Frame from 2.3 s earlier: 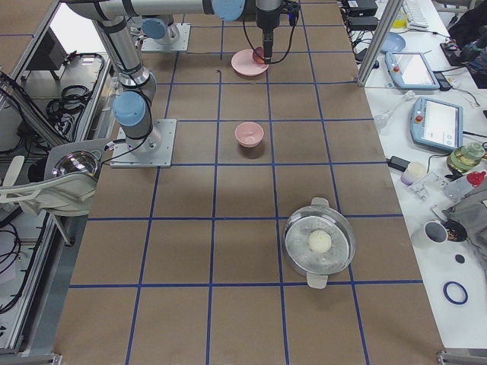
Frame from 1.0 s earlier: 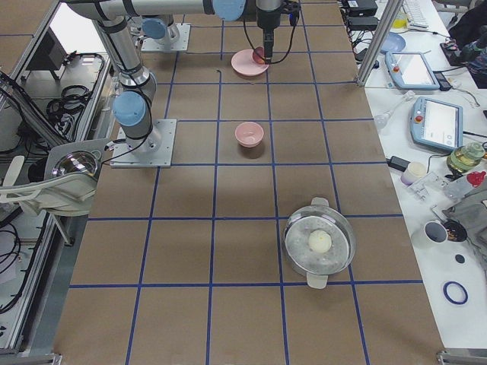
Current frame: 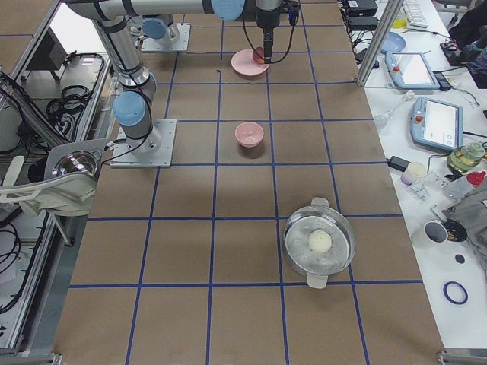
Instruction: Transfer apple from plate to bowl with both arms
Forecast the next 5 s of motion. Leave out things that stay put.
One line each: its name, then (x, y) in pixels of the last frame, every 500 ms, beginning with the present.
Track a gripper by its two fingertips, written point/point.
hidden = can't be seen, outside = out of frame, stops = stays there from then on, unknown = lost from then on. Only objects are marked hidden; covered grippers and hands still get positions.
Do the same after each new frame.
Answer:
left gripper: outside outside outside outside (263, 37)/(262, 31) (262, 43)/(260, 36) (260, 49)/(257, 42) (259, 54)/(256, 47) (259, 58)/(256, 51) (259, 60)/(256, 52) outside
right gripper: (267, 63)/(267, 57) (267, 63)/(267, 57) (266, 63)/(266, 57) (266, 63)/(266, 57) (267, 63)/(267, 57) (267, 63)/(267, 57) (267, 63)/(267, 57) (267, 63)/(267, 57) (267, 64)/(267, 58) (264, 75)/(264, 68) (260, 96)/(260, 90)

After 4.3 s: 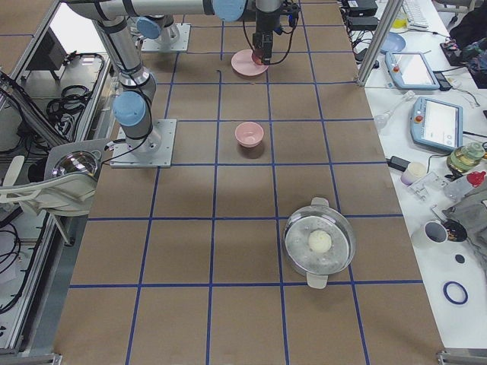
small pink bowl: (249, 135) (249, 135) (249, 135) (249, 135) (249, 132) (252, 118) (255, 104) (256, 95) stops
right gripper: (266, 64)/(266, 58) (262, 86)/(262, 79) (258, 107)/(258, 101) (253, 129)/(254, 122) (249, 144)/(250, 138) (252, 129)/(252, 124) (254, 115)/(255, 109) (257, 102)/(258, 97) (262, 91)/(262, 86) (266, 81)/(266, 76) (270, 71)/(270, 65)

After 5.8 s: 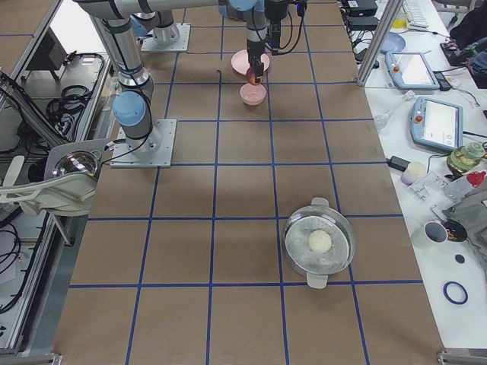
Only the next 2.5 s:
red apple: (253, 75) (254, 82) (255, 89) stops

